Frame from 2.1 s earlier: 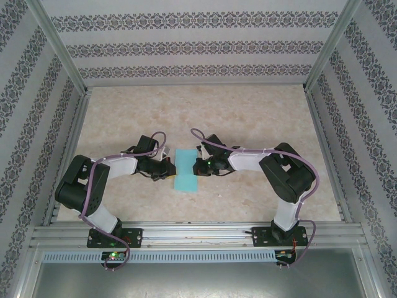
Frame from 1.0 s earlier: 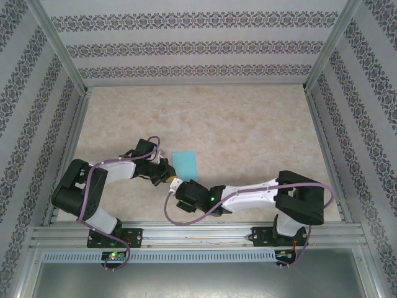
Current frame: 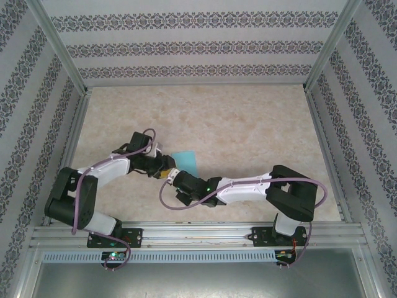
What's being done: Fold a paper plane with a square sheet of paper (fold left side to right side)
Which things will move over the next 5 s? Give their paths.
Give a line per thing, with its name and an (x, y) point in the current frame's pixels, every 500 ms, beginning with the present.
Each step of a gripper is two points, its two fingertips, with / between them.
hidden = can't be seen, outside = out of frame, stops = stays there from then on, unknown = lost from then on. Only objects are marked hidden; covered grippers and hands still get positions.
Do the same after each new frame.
robot's left gripper: (171, 172)/(177, 168) (176, 162)/(178, 161) (183, 166)/(184, 166) (184, 166)/(184, 166) (184, 166)/(184, 166) (185, 166)/(185, 166) (185, 166)/(185, 166) (185, 166)/(185, 166) (185, 166)/(185, 166) (185, 166)/(185, 166) (184, 161)/(187, 160)
robot's right gripper: (180, 188)/(180, 188) (181, 190)/(181, 189) (180, 190)/(180, 190) (183, 186)/(183, 186) (189, 180)/(190, 180) (192, 178)/(192, 178) stops

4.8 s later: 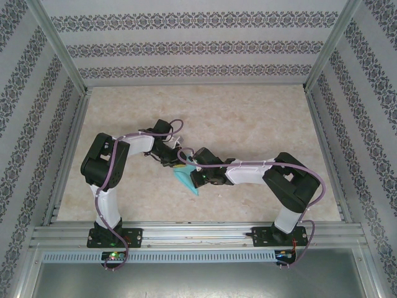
robot's left gripper: (184, 166)/(186, 165) (179, 157)/(181, 156) (179, 169)/(179, 169) (185, 173)/(186, 173) (184, 177)/(184, 177) stops
robot's right gripper: (194, 178)/(194, 178) (193, 179)/(193, 179) (192, 179)/(193, 179) (192, 179)/(193, 179) (192, 179)/(193, 179) (192, 179)/(193, 179) (194, 177)/(198, 175) (196, 180)/(197, 180) (191, 188)/(191, 188) stops

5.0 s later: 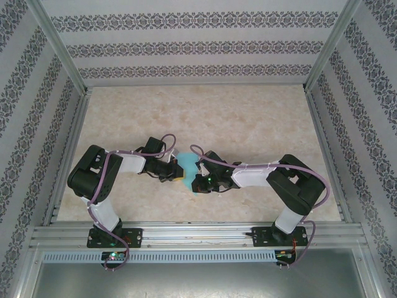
robot's left gripper: (185, 177)/(185, 177) (185, 177)/(185, 177) (181, 173)/(181, 173) (186, 180)/(186, 180) (187, 181)/(187, 181) (187, 179)/(187, 179) (179, 173)/(179, 173) (172, 166)/(172, 166) (185, 177)/(185, 177) stops

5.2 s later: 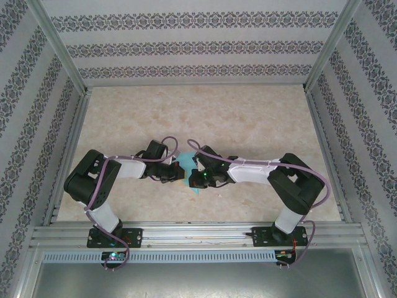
robot's left gripper: (185, 177)/(185, 177) (185, 177)/(185, 177) (185, 178)/(185, 178) (186, 177)/(186, 177) (186, 177)/(186, 177) (186, 177)/(186, 177) (186, 177)/(186, 177) (186, 177)/(186, 177) (180, 168)/(185, 167) (166, 163)/(173, 161) (171, 166)/(177, 162)
robot's right gripper: (191, 185)/(191, 185) (187, 185)/(188, 185) (188, 186)/(189, 186) (194, 189)/(194, 189) (195, 188)/(196, 188) (193, 191)/(193, 191) (197, 194)/(197, 194) (206, 187)/(209, 187) (200, 174)/(208, 173) (194, 175)/(196, 175) (195, 171)/(195, 171)

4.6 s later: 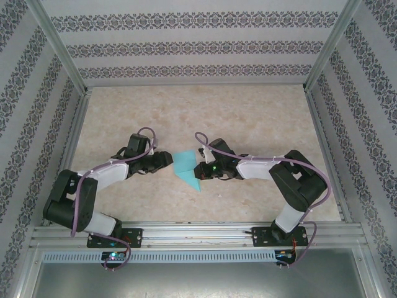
robot's left gripper: (165, 165)/(173, 161) (173, 166)/(178, 162) (177, 162)/(178, 161) (177, 161)/(178, 160) (178, 159)/(179, 158) (180, 157)/(181, 155) (180, 156)/(181, 155) (178, 156)/(180, 153) (160, 151)/(164, 147) (167, 164)/(171, 161) (179, 173)/(183, 171)
robot's right gripper: (194, 174)/(195, 174) (195, 171)/(196, 171) (195, 171)/(198, 171) (195, 171)/(204, 168) (188, 187)/(197, 182) (190, 185)/(198, 181) (193, 184)/(197, 181) (196, 182)/(196, 182) (194, 183)/(194, 183) stops

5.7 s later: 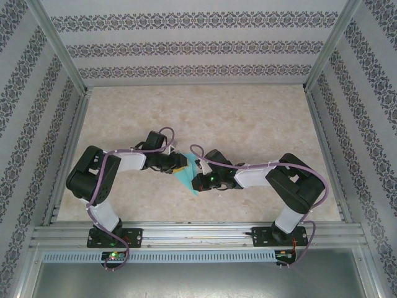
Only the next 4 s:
robot's right gripper: (192, 186)/(192, 186) (191, 186)/(192, 186) (190, 179)/(196, 179) (191, 174)/(197, 174) (191, 174)/(192, 175) (193, 176)/(193, 176) stops

